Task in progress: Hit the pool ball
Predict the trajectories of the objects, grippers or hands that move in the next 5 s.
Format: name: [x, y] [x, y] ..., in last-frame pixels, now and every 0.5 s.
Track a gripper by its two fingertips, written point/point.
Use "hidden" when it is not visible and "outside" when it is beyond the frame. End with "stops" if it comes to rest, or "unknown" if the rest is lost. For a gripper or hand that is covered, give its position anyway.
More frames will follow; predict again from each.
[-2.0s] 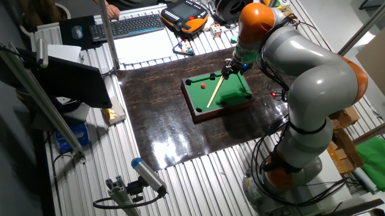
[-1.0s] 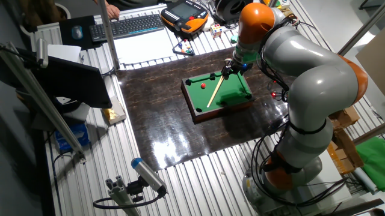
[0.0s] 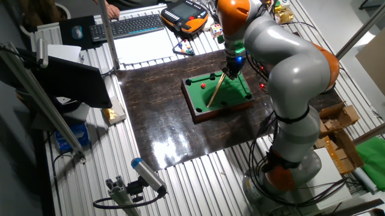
robot gripper: [228, 77]/[238, 76] [228, 77]/[238, 76] [227, 77]/[237, 77] [226, 76]/[237, 78] [227, 74]/[238, 78] [226, 73]/[238, 78] [227, 74]/[240, 78] [226, 74]/[241, 77] [224, 73]/[238, 78] [220, 74]/[236, 78] [216, 76]/[233, 80]

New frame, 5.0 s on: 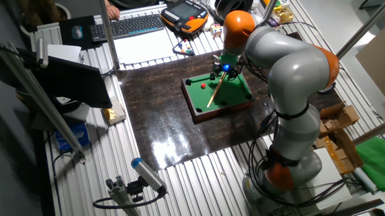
wooden cue stick: [220, 83] [220, 83] [220, 83] [220, 83] [220, 83] [220, 83] [220, 83] [221, 81] [223, 79] [225, 77] [228, 75]
robot gripper: [216, 76]/[233, 80] [214, 78]/[232, 82] [214, 80]/[231, 83] [214, 81]/[230, 84] [214, 81]/[229, 84] [218, 82]/[224, 84] [219, 81]/[223, 82] [220, 78]/[224, 80] [222, 76]/[226, 78] [225, 74]/[229, 76] [228, 73]/[231, 75]

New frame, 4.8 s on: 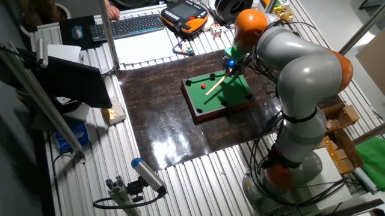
wooden cue stick: [227, 76] [229, 75] [231, 75] [233, 75] [238, 77] stops
robot gripper: [227, 73]/[230, 75] [229, 73]/[232, 75] [232, 73]/[234, 76] [235, 73]/[237, 76] [239, 75]/[240, 78] stops

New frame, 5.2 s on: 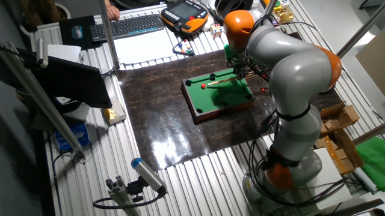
wooden cue stick: [236, 79] [236, 79] [228, 78] [225, 78] [223, 79] [222, 80] [221, 81] [220, 82] [221, 86] stops
red pool ball: [203, 86] [203, 86] [198, 86] stops
robot gripper: [238, 77]/[239, 80] [238, 77]/[239, 80] [229, 76]/[231, 79] [226, 76]/[227, 79] [225, 77]/[226, 80] [224, 78]/[226, 82] [224, 79]/[225, 82] [223, 78]/[224, 84] [222, 76]/[224, 84] [221, 73]/[224, 81] [221, 72]/[224, 80]

